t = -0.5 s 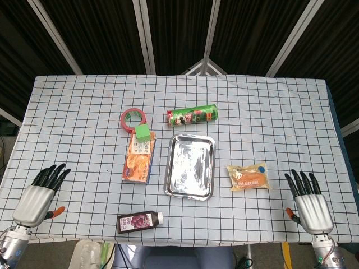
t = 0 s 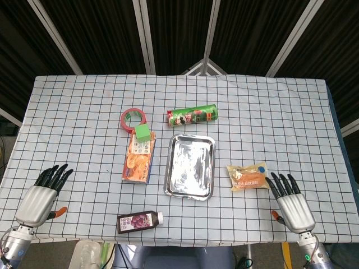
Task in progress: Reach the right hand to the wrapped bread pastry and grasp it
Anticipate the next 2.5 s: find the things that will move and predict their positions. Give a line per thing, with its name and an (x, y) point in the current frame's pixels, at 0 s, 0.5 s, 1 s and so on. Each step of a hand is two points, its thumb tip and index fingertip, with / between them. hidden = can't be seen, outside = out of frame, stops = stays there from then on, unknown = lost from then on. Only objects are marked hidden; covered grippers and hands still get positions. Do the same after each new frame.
wrapped bread pastry: (248, 177) (248, 177) (249, 177) (243, 180) (211, 173) (192, 168)
left robot hand: (67, 208)/(73, 170) (62, 205)/(67, 166) (62, 205)/(66, 165) stops
right robot hand: (273, 211)/(266, 178) (247, 199)/(236, 169) (244, 189)/(236, 167) (238, 188)/(230, 169) (205, 178)/(196, 161) (183, 176)/(176, 156)

